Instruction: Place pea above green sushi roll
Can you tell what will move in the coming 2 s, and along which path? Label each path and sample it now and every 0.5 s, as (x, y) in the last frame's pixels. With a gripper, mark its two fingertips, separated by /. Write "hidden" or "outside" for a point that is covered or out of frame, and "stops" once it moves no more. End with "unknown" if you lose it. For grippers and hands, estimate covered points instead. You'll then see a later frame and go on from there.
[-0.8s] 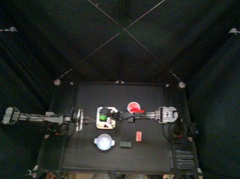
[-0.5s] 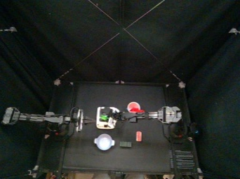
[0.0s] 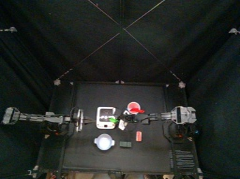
green pea pod: (114, 120) (121, 130) (123, 131) (126, 131) (127, 131)
right gripper: (113, 119)/(112, 122) (120, 129)/(120, 132) (123, 129)/(122, 132) (125, 130)/(125, 133) (126, 130)/(126, 133)

